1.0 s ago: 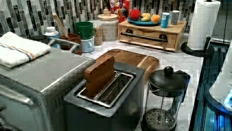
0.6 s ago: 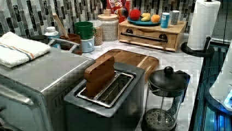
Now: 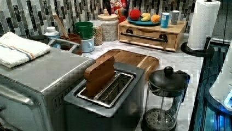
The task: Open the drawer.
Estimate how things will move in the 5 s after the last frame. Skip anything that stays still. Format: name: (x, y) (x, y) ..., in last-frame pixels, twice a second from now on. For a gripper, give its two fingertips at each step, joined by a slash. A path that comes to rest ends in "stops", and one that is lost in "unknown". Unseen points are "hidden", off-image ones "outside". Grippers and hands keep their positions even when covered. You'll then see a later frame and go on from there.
black robot gripper: (110, 15)/(128, 10) (123, 18)/(136, 14) (132, 19)/(140, 15) (133, 20)/(141, 15) (130, 27)/(138, 22) (128, 35)/(134, 29) (129, 38)/(136, 32) (132, 43)/(139, 37) (133, 46)/(140, 39) (132, 45)/(140, 38) (128, 48)/(136, 41)

